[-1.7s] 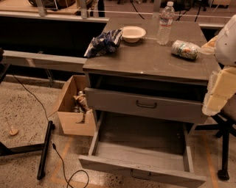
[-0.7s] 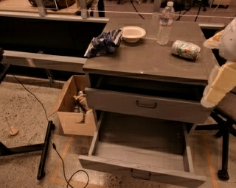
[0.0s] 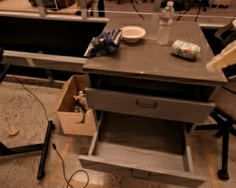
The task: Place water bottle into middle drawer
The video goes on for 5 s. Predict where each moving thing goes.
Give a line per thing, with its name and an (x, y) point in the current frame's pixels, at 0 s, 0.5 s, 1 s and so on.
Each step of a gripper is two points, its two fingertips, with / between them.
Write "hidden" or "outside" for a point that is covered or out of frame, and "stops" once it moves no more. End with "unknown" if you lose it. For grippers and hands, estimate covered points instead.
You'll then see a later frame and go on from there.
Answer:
clear plastic water bottle: (166, 24) (166, 24) (166, 24) (166, 24) (166, 24) (166, 24) (166, 24) (166, 24) (166, 24) (168, 23) (170, 21)
robot gripper with cream fingers: (209, 68)/(235, 23) (198, 56)/(229, 26) (195, 50)/(224, 28) (190, 44)/(214, 28) (176, 35)/(195, 26) (166, 31)/(181, 24) (158, 31)/(173, 23) (154, 28)/(168, 19) (151, 25)/(164, 16) (156, 23)/(166, 16) (161, 21)/(168, 17)

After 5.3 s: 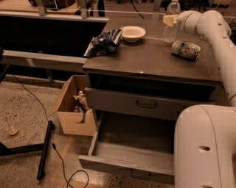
clear plastic water bottle: (172, 21) (171, 18) (169, 15) (165, 14) (170, 15) (163, 36) (156, 56) (147, 72) (138, 88) (130, 102) (127, 112)
robot gripper with cream fingers: (164, 19)/(169, 17) (163, 17)/(169, 15) (162, 14)/(168, 12) (157, 12)/(164, 11) (161, 12)/(169, 11) (154, 34)/(162, 30) (146, 55)/(156, 49) (137, 72)/(146, 64) (128, 88)/(136, 79) (121, 103)/(129, 93) (118, 114)/(125, 103)

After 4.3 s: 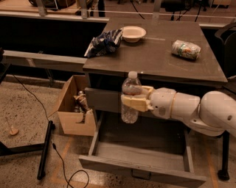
clear plastic water bottle: (131, 98) (128, 109) (125, 119) (124, 126) (131, 128) (137, 129) (140, 132) (141, 134) (142, 137) (142, 140) (142, 143)
robot gripper with cream fingers: (122, 99)/(130, 90) (119, 110)/(126, 100) (116, 121)/(122, 110) (117, 129)/(121, 117) (124, 131)/(127, 119) (131, 133)/(133, 121) (135, 136)/(137, 124) (136, 138)/(139, 126) (137, 141)/(140, 129) (137, 143)/(140, 132) (136, 147)/(140, 132)

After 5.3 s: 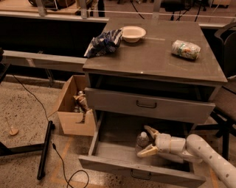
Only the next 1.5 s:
robot gripper with cream fingers: (138, 155)/(145, 127) (143, 152)/(152, 124) (154, 145)/(161, 126) (164, 138)/(168, 129)

